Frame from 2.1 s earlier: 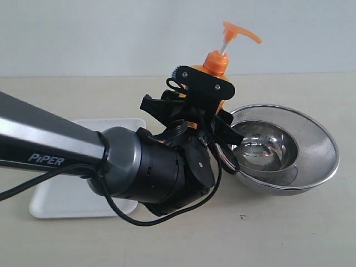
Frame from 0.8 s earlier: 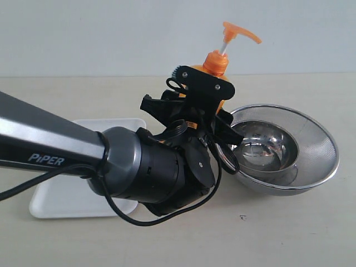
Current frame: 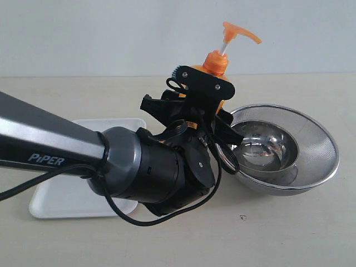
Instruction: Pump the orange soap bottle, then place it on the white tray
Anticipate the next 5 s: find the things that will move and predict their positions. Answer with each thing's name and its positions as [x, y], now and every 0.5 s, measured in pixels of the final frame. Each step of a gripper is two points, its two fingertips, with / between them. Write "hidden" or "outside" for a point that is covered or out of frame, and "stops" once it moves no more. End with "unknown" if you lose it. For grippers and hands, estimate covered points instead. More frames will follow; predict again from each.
orange soap pump bottle: [202, 106] [202, 106] [203, 106] [203, 106] [203, 102] [203, 97] [204, 92] [204, 91] [202, 96] [203, 98] [204, 98]
robot's left gripper: [181, 95]/[216, 108] [181, 95]/[216, 108] [181, 95]/[216, 108] [181, 96]/[214, 109] [181, 90]/[214, 104] [188, 77]/[221, 89] [188, 78]/[222, 90] [191, 76]/[223, 92] [186, 82]/[216, 98] [193, 85]/[224, 101] [191, 85]/[223, 101]
robot's right gripper: outside outside outside outside outside outside outside outside outside outside [266, 1]/[266, 1]

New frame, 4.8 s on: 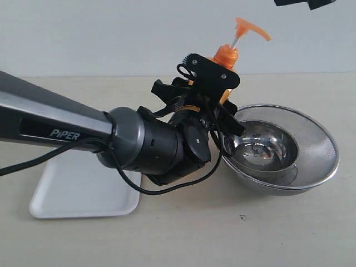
robot's right gripper: outside outside [249, 5]/[249, 5] [245, 14]/[245, 14] [236, 15]/[236, 15] [240, 18]/[240, 18] [242, 20]/[242, 20] [239, 24]/[239, 24] [237, 26]/[238, 26] stops

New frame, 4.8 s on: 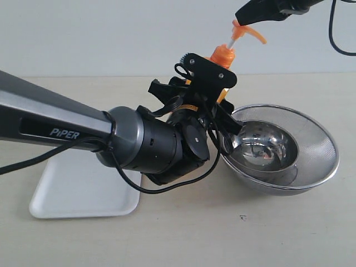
robot's right gripper: [237, 27]/[237, 26] [238, 28]/[238, 28] [237, 29]/[237, 29] [233, 34]/[233, 34] [233, 34]/[233, 34] [233, 34]/[233, 34] [233, 34]/[233, 34] [233, 34]/[233, 34] [238, 31]/[239, 31] [248, 27]/[248, 26] outside

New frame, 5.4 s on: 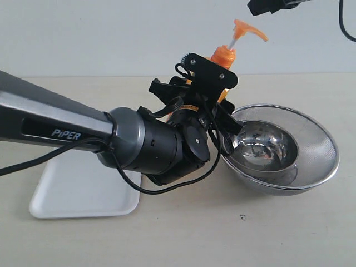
robot's right gripper: [251, 8]/[251, 8] [248, 13]/[248, 13] [243, 13]/[244, 13] [242, 15]/[242, 15] [239, 17]/[240, 17] [239, 18]/[239, 18] [241, 19]/[241, 19] [236, 21]/[236, 21] [229, 25]/[229, 25] stops

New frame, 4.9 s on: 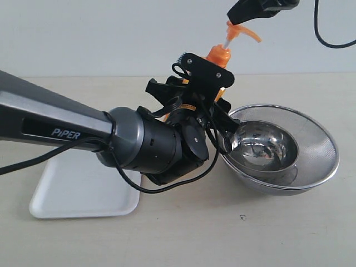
robot's right gripper: [229, 27]/[229, 27] [229, 28]/[229, 28] [229, 28]/[229, 28] [229, 29]/[229, 29] [229, 30]/[229, 30] [229, 31]/[229, 31] [229, 37]/[229, 37] [229, 37]/[229, 37] [229, 37]/[229, 37] [229, 37]/[229, 37] [237, 42]/[237, 42]

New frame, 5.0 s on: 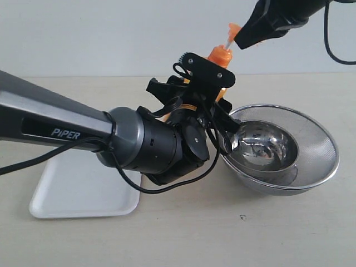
robot's right gripper: [237, 42]/[237, 42] [247, 15]/[247, 15] outside outside outside stops

